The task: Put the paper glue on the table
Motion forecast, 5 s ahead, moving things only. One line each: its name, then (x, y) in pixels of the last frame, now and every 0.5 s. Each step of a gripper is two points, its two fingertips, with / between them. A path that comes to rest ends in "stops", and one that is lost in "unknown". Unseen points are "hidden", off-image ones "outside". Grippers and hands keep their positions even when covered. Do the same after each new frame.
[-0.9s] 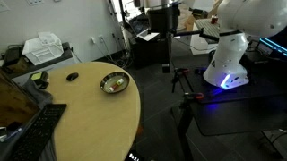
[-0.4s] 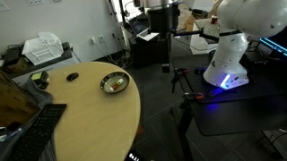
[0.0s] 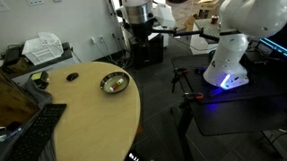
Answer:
red and yellow glue stick: (117, 85) (117, 85) (117, 85) (117, 85) (117, 85) (116, 85) (115, 85) (112, 93) (107, 103) (104, 111) (103, 114)
gripper: (146, 51)/(147, 64) (119, 59)/(123, 69) (114, 62)/(118, 72) (113, 69)/(121, 75) (108, 77)/(117, 81) (111, 84)/(119, 88) (113, 86)/(116, 87) (112, 85)/(115, 87) (110, 102)/(111, 105) (102, 110)/(103, 114) (96, 106)/(98, 113)

